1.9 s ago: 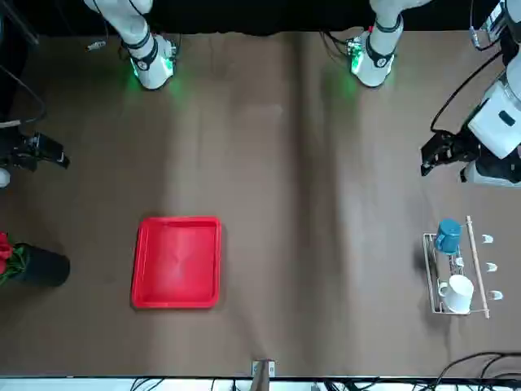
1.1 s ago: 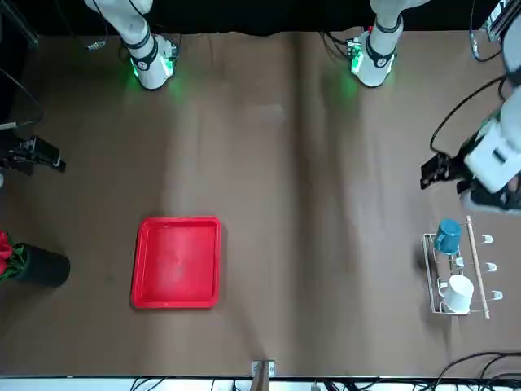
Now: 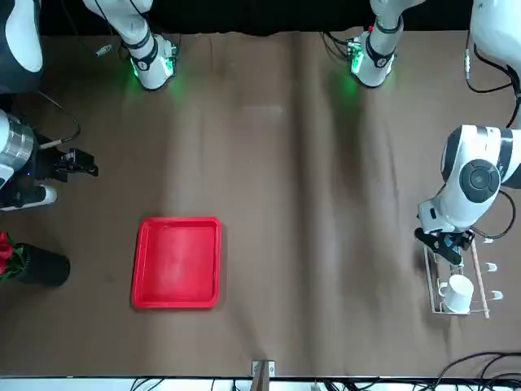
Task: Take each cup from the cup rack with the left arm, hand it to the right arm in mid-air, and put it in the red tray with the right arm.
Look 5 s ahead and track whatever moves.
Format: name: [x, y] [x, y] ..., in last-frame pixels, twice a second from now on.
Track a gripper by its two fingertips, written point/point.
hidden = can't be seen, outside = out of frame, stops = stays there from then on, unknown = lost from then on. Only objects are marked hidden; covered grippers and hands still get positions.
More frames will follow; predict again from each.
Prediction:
blue cup: hidden hidden hidden hidden [448, 236] [446, 238] [452, 239] [444, 229] [408, 206] [364, 180] [327, 160]
left gripper: [98, 169]/[96, 175] [100, 171]/[98, 177] [101, 171]/[99, 177] [101, 171]/[100, 177] [102, 171]/[100, 177] [101, 170]/[99, 176] [101, 168]/[99, 175] [103, 167]/[101, 173] [111, 166]/[108, 172] [138, 165]/[129, 173] [162, 169]/[154, 183]
right gripper: [422, 226]/[433, 237] [432, 227]/[448, 235] [435, 228]/[450, 235] [437, 230]/[452, 236] [440, 231]/[454, 236] [441, 232]/[454, 237] [446, 231]/[460, 237] [438, 218]/[453, 226] [404, 192]/[417, 204] [363, 164]/[374, 182] [327, 142]/[335, 162]

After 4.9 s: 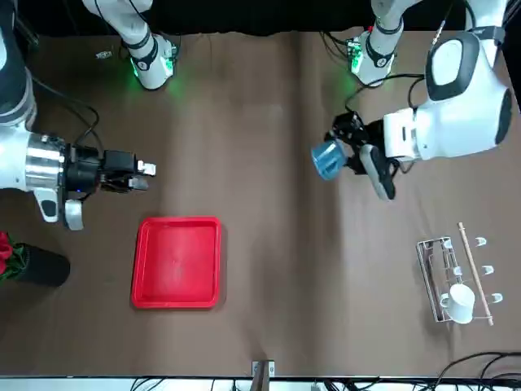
blue cup: [329, 160] [311, 161] [295, 167] [284, 173] [283, 174] [280, 176] [282, 180] [275, 193] [222, 215] [175, 232] [156, 239]
left gripper: [155, 169]/[147, 184] [204, 166]/[199, 177] [241, 162]/[237, 171] [262, 159]/[257, 168] [270, 158]/[265, 166] [274, 155]/[269, 162] [277, 158]/[273, 164] [270, 173]/[267, 178] [221, 200]/[218, 205] [179, 219]/[176, 224] [161, 229]/[159, 233]
right gripper: [329, 142]/[338, 162] [311, 142]/[320, 161] [295, 149]/[302, 165] [285, 157]/[290, 171] [284, 158]/[290, 172] [283, 163]/[290, 176] [284, 167]/[300, 184] [316, 187]/[323, 202] [356, 213]/[358, 220] [396, 231]/[397, 237] [428, 252]/[430, 261]

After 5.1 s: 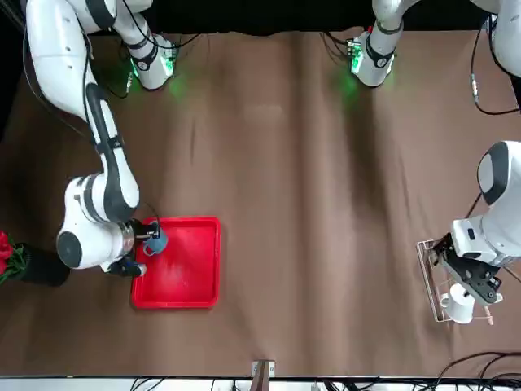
blue cup: [155, 239] [154, 246] [151, 248] stops
white cup: [459, 303] [459, 303] [459, 303] [459, 303] [459, 303] [459, 302] [460, 302] [464, 301] [433, 260] [391, 223] [341, 185]
left gripper: [160, 230]/[158, 234] [159, 235]/[157, 239] [158, 236]/[156, 240] [160, 239]/[158, 243] [164, 241]/[161, 246] [159, 240]/[157, 245] [151, 223]/[149, 228] [140, 193]/[138, 198] [130, 182]/[129, 189] [135, 179]/[132, 185] [151, 171]/[145, 177]
right gripper: [431, 255]/[434, 264] [442, 275]/[451, 285] [447, 293]/[466, 298] [448, 296]/[468, 301] [449, 296]/[468, 301] [450, 296]/[467, 300] [452, 295]/[468, 299] [455, 293]/[470, 297] [424, 253]/[440, 257] [385, 213]/[399, 222] [339, 170]/[349, 186]

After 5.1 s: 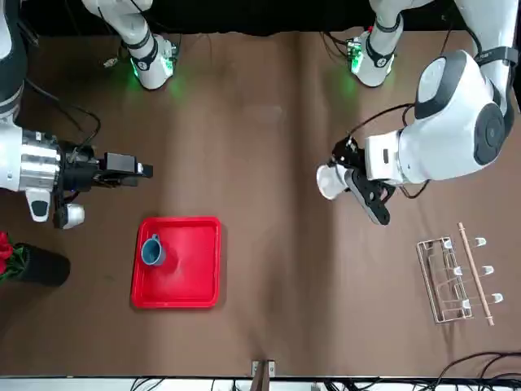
white cup: [334, 180] [305, 159] [270, 166] [260, 182] [249, 197] [247, 194] [245, 191] [240, 191] [224, 202] [210, 217] [196, 233]
left gripper: [153, 170]/[147, 176] [205, 174]/[193, 186] [221, 160]/[219, 170] [222, 168]/[219, 178] [223, 176]/[220, 185] [232, 175]/[227, 183] [240, 174]/[235, 182] [245, 177]/[238, 184] [230, 193]/[225, 198] [216, 210]/[213, 214] [204, 226]/[201, 231]
right gripper: [333, 165]/[343, 181] [303, 145]/[312, 160] [274, 160]/[279, 169] [265, 177]/[269, 183] [255, 193]/[260, 197] [252, 191]/[257, 195] [250, 189]/[255, 193] [252, 190]/[257, 194] [271, 203]/[277, 209] [310, 205]/[315, 211] [362, 199]/[366, 205]

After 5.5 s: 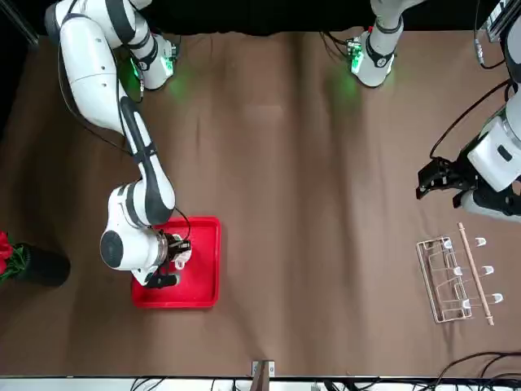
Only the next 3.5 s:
left gripper: [190, 244]/[188, 248] [194, 245]/[192, 249] [190, 245]/[186, 250] [152, 227]/[150, 233] [102, 192]/[99, 198] [81, 169]/[79, 175] [60, 145]/[58, 152] [49, 133]/[46, 139]
right gripper: [417, 192]/[419, 198] [435, 188]/[438, 194] [437, 174]/[439, 180] [428, 165]/[430, 170] [424, 164]/[427, 170] [422, 164]/[424, 170] stops

